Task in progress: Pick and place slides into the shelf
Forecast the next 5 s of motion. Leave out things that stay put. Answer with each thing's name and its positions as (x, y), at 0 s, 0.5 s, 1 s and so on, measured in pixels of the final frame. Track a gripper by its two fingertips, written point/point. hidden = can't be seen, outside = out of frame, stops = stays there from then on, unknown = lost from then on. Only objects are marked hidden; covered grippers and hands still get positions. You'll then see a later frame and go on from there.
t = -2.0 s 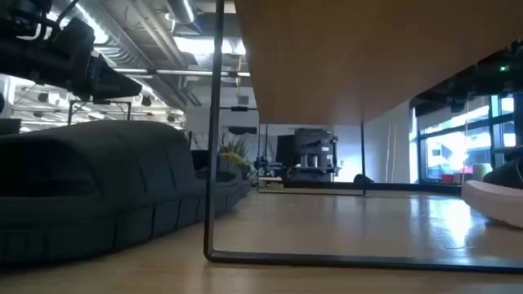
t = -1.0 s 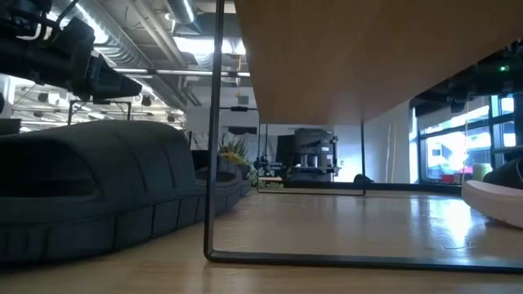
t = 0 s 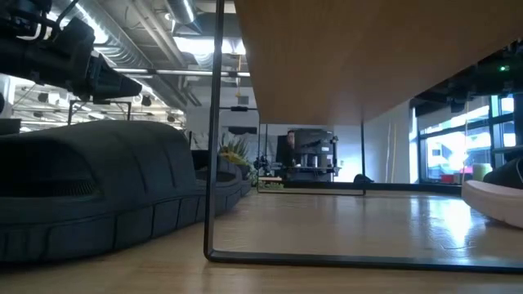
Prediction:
robot's right gripper: (404, 83)/(406, 90) (404, 81)/(406, 88) (404, 82)/(406, 92) (407, 59)/(408, 70) outside (439, 42)/(431, 51) (520, 114)/(504, 116) outside outside outside (504, 53)/(504, 53)

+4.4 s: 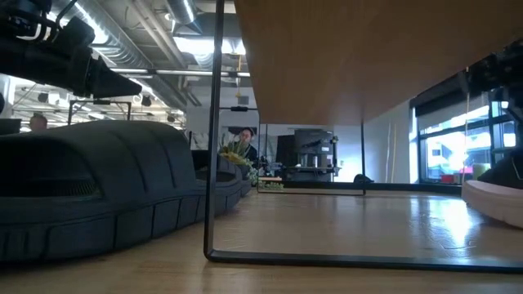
black slide sandal: (511, 178) hidden hidden hidden hidden (286, 72) (289, 82) (292, 91) (294, 96) (296, 100) (297, 100)
robot's right gripper: outside outside (407, 8)/(407, 8) outside (310, 35)/(310, 35) (290, 37)/(290, 37) (286, 61)/(286, 61) (296, 62)/(296, 62) (298, 73)/(298, 73) (305, 80)/(302, 78) (305, 81)/(301, 77)

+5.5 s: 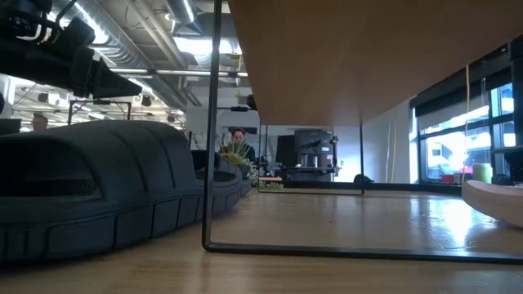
robot's left gripper: (139, 93)/(141, 91) (139, 93)/(141, 91) (139, 93)/(141, 91) (139, 93)/(141, 91) (139, 93)/(141, 91) (138, 95)/(142, 88) (150, 77)/(150, 71) (172, 95)/(168, 100) (167, 136)/(160, 146) (179, 147)/(172, 161) (183, 147)/(176, 161)
robot's right gripper: (309, 85)/(298, 74) (316, 82)/(304, 71) (337, 77)/(327, 69) (334, 44)/(332, 53) (342, 16)/(341, 29) (350, 8)/(350, 23) (356, 9)/(356, 23) (356, 11)/(356, 25) (357, 17)/(357, 30) (357, 19)/(357, 31) (359, 24)/(359, 35)

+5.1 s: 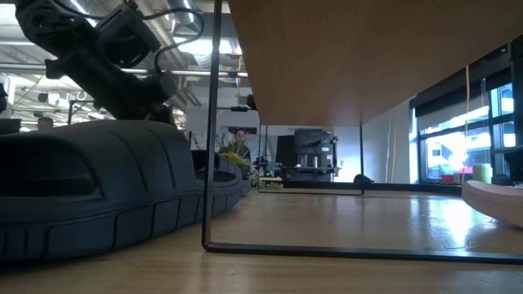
black slide sandal: (196, 176) (196, 176) (196, 176) (201, 176) (208, 176) (209, 176) (203, 170) (193, 160) (182, 149) (174, 105) (197, 65)
robot's left gripper: (186, 146)/(178, 160) (188, 134)/(175, 146) (188, 131)/(174, 142) (199, 160)/(186, 174) (201, 155)/(192, 171) (201, 154)/(193, 169) (207, 153)/(206, 158) (208, 155)/(207, 156) (190, 141)/(190, 141) (183, 96)/(183, 96) (186, 52)/(186, 52)

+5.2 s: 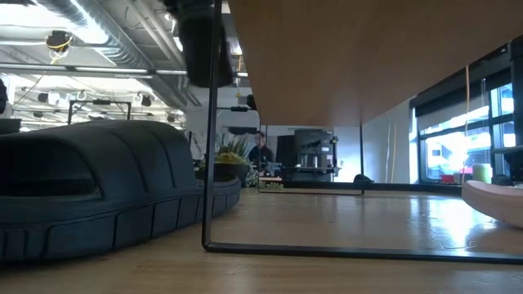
black slide sandal: (206, 50) (236, 23) (248, 17) (248, 17) (248, 17) (247, 17) (247, 17) (248, 14) (252, 10) (256, 8) (256, 7)
robot's left gripper: (202, 40)/(202, 40) (231, 14)/(231, 14) (238, 7)/(238, 7) (238, 6)/(238, 6) (238, 7)/(238, 7) (237, 8)/(237, 8) (237, 8)/(237, 8) (239, 2)/(239, 2) outside outside outside
robot's right gripper: (357, 18)/(357, 31) outside/(352, 3) (329, 15)/(332, 33) (318, 8)/(320, 27) (302, 3)/(304, 22) outside/(292, 8) outside/(293, 15) outside/(281, 23) outside/(277, 17) outside/(268, 17) outside/(269, 24)

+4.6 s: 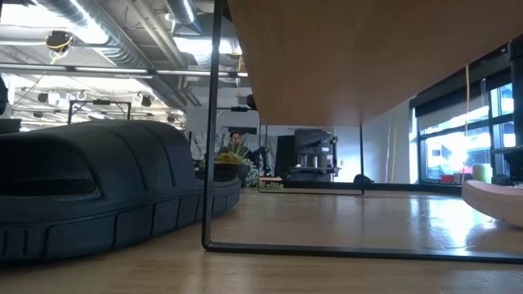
robot's left gripper: outside outside outside outside outside outside outside outside outside (222, 12)/(222, 5) (223, 12)/(223, 3)
robot's right gripper: outside/(268, 17) outside/(270, 25) (267, 1)/(271, 29) (268, 7)/(270, 21) (267, 3)/(267, 9) (266, 0)/(267, 6) (270, 3)/(270, 8) outside outside outside (404, 41)/(400, 47)

